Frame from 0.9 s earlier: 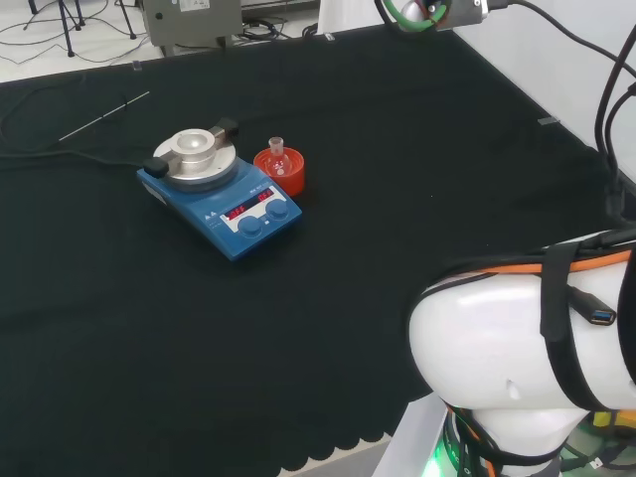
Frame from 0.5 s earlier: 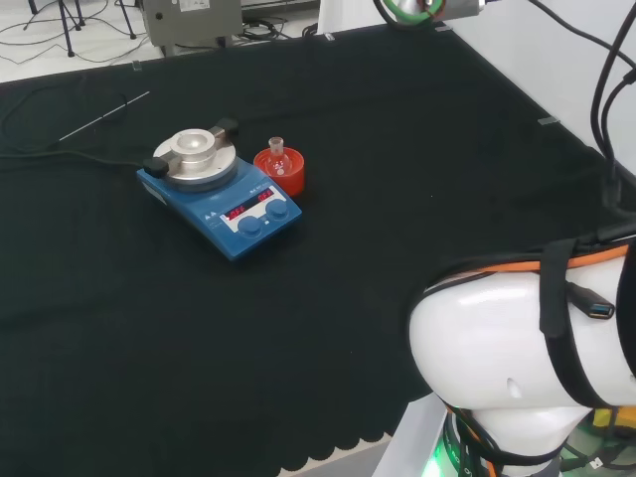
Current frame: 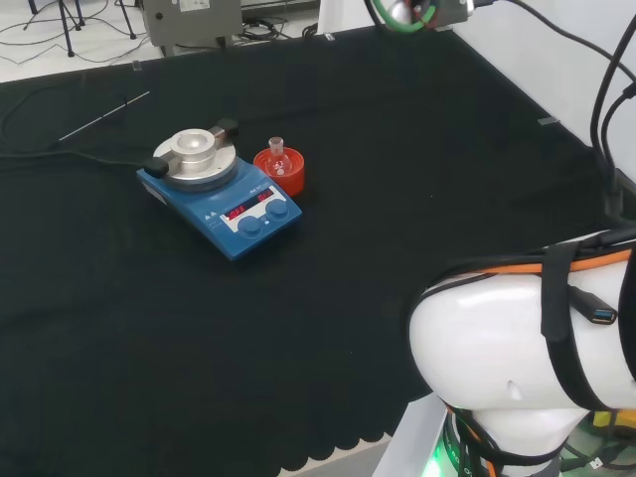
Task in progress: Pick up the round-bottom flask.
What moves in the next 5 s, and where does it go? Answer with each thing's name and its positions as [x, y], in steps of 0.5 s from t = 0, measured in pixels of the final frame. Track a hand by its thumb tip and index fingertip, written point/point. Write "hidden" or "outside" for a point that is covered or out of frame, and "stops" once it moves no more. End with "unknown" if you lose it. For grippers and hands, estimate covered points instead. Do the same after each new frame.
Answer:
white robot hand: outside outside [306, 34]/[318, 3] [308, 51]/[313, 21] [315, 56]/[316, 29] [312, 71]/[319, 39] [295, 95]/[302, 62] [291, 112]/[295, 81] [290, 126]/[292, 98] [289, 140]/[289, 114] [289, 147]/[288, 120]

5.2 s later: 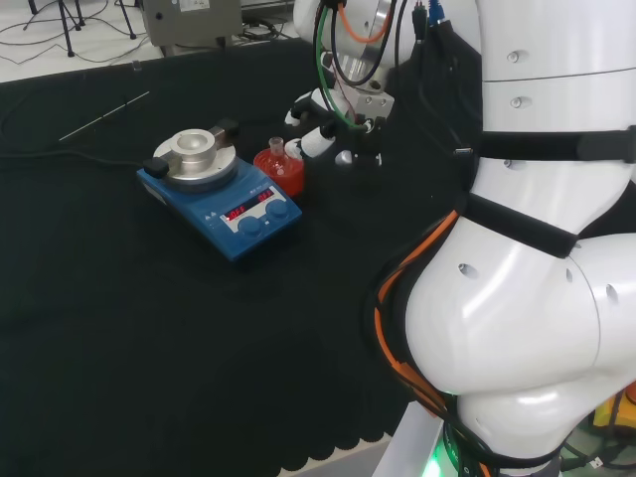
clear glass round-bottom flask: [278, 159] [278, 159] [278, 159] [278, 159] [278, 159] [278, 159] [278, 159] [278, 159] [277, 156] [273, 142] [270, 128]
white robot hand: [289, 150]/[288, 122] [274, 154]/[273, 126] [279, 151]/[281, 124] [278, 151]/[280, 125] [275, 153]/[277, 127] [271, 155]/[272, 131] [271, 156]/[272, 138] [270, 157]/[273, 143] [269, 152]/[272, 139] [264, 138]/[266, 124] [262, 124]/[264, 110]

